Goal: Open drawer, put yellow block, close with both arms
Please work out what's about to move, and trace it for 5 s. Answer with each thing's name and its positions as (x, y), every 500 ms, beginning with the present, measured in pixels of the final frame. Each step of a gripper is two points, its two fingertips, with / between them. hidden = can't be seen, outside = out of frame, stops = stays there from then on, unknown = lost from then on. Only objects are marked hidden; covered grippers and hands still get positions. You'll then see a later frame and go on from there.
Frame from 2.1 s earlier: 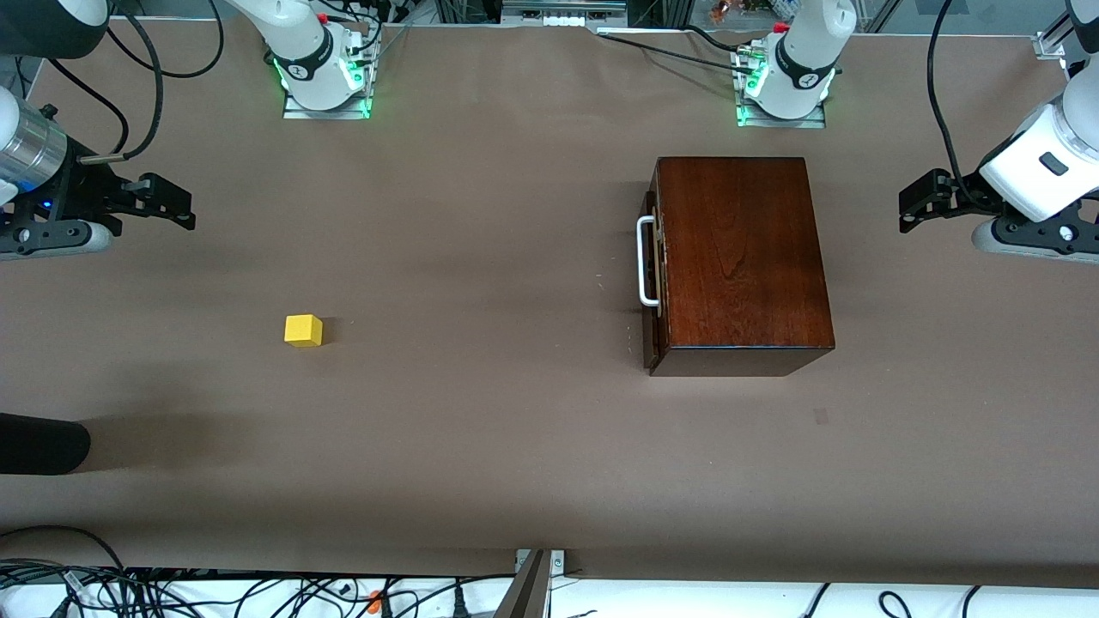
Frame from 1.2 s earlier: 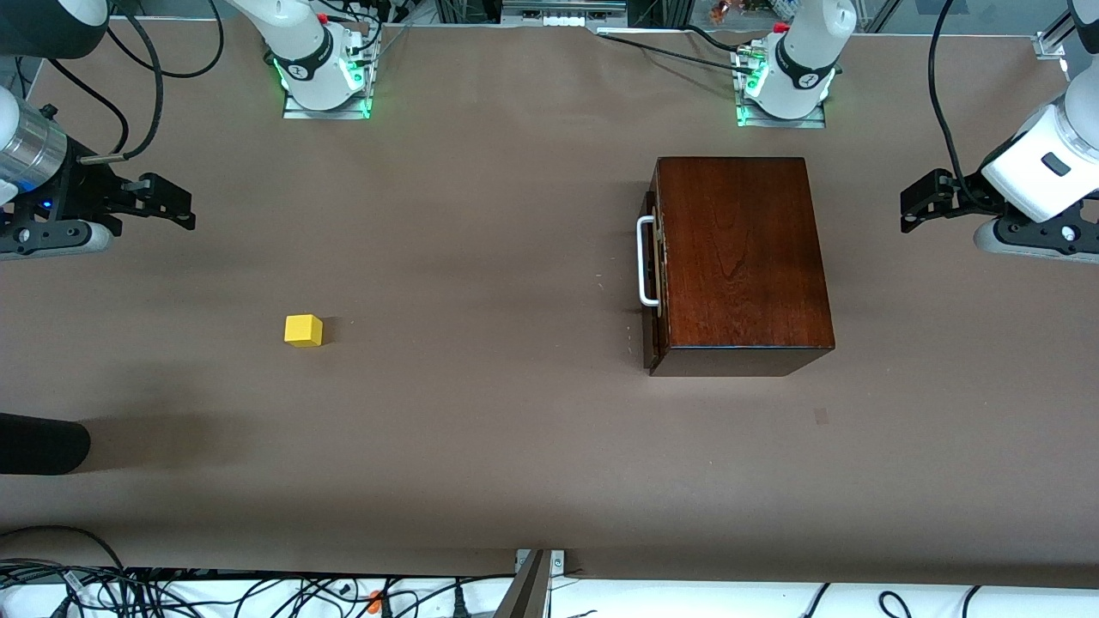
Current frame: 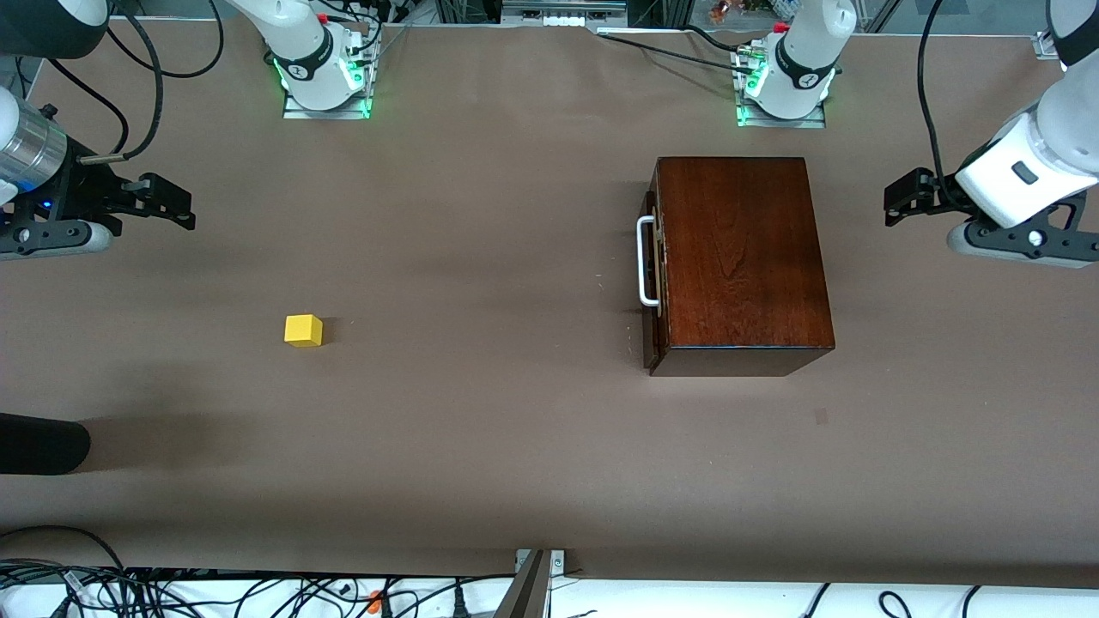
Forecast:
robot's left gripper: (891, 219)/(963, 228) (859, 235)/(925, 246) (741, 225)/(804, 238) (640, 232)/(699, 240) (581, 234)/(635, 236) (588, 255)/(637, 254) (593, 263)/(641, 261) (594, 266)/(641, 263) (593, 268)/(640, 265) (578, 267)/(625, 265) (560, 266)/(607, 265)
robot's right gripper: (123, 229)/(190, 224) (123, 229)/(190, 224) (122, 229)/(189, 224) (122, 229)/(189, 224) (122, 229)/(189, 224) (127, 230)/(194, 224) (189, 299)/(250, 291) (253, 354)/(303, 348) (274, 338)/(320, 335) (278, 333)/(321, 331) (289, 332)/(316, 331)

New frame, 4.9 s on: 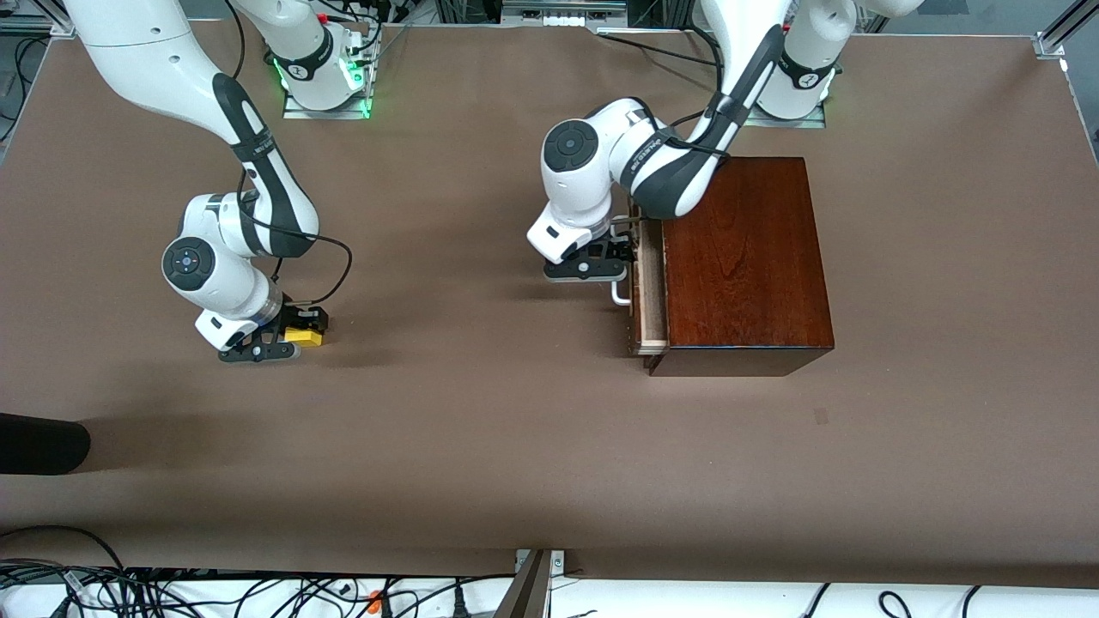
yellow block: (304, 331) (302, 335) (302, 343) (356, 329) (422, 309) (526, 262) (576, 227) (616, 231) (628, 236) stops
robot's left gripper: (566, 266)/(613, 265) (551, 265)/(598, 265) (535, 249)/(584, 249) (592, 216)/(649, 226) (747, 228)/(814, 244) (893, 203)/(965, 216) (914, 240)/(984, 252) (918, 226)/(989, 235) stops
robot's right gripper: (285, 332)/(319, 330) (288, 336)/(314, 333) (284, 347)/(311, 334) (305, 352)/(327, 329) (411, 323)/(421, 294) (525, 276)/(524, 249) (574, 245)/(571, 218) (616, 247)/(615, 221) (631, 251)/(631, 226) stops

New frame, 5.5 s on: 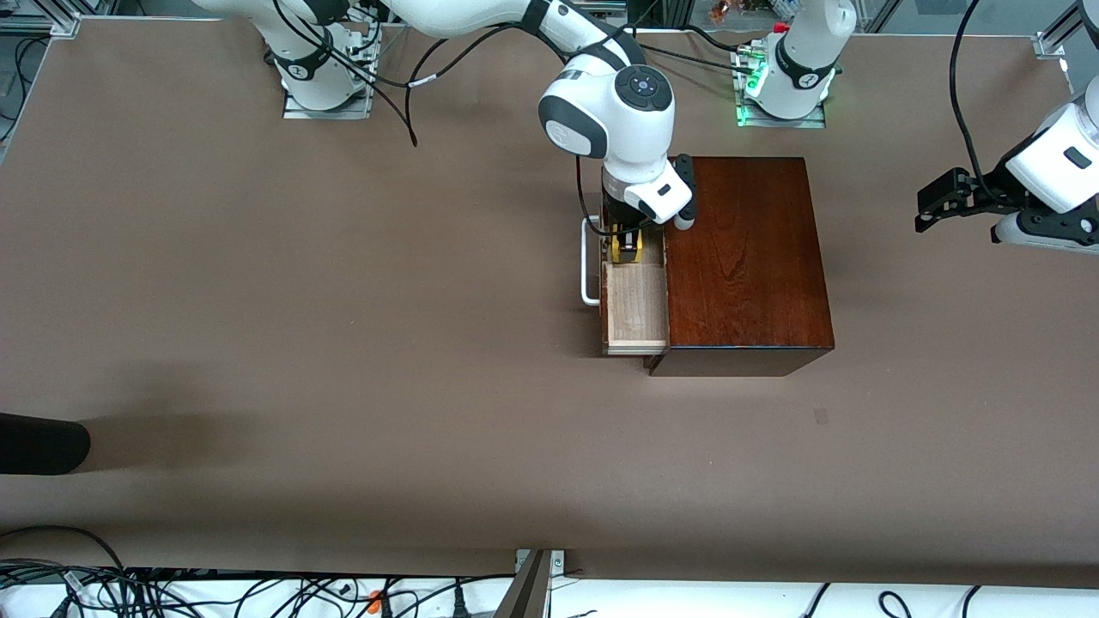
robot's left gripper: (920, 226)/(990, 235) (919, 225)/(990, 235) (911, 221)/(980, 232) (894, 209)/(963, 222) (790, 185)/(843, 222) (693, 168)/(723, 221) (613, 158)/(633, 213) (545, 180)/(553, 234) (541, 204)/(540, 253) (580, 224)/(574, 270) (606, 235)/(603, 282)
robot's right gripper: (625, 260)/(625, 235) (623, 264)/(624, 231) (630, 262)/(632, 219) (524, 297)/(548, 246) (328, 328)/(379, 276) (210, 294)/(269, 257) (165, 215)/(224, 199) (148, 206)/(210, 201) (124, 203)/(192, 200) (112, 204)/(181, 196) (119, 212)/(187, 204)

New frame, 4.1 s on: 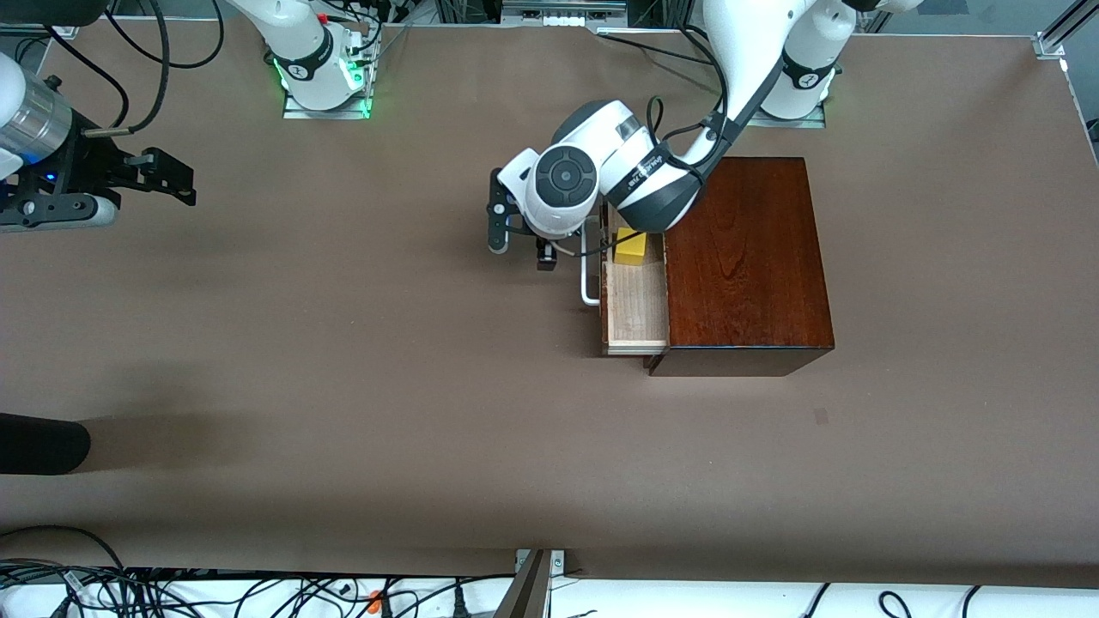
wooden drawer with white handle: (632, 263) (641, 263) (650, 263) stops
robot's left gripper: (546, 207)/(544, 255) (581, 224)/(575, 270) (615, 242)/(612, 289) (632, 254)/(629, 302) (611, 227)/(613, 280) (684, 242)/(703, 298) (804, 262)/(843, 313) (861, 231)/(929, 247) (913, 219)/(982, 219) stops

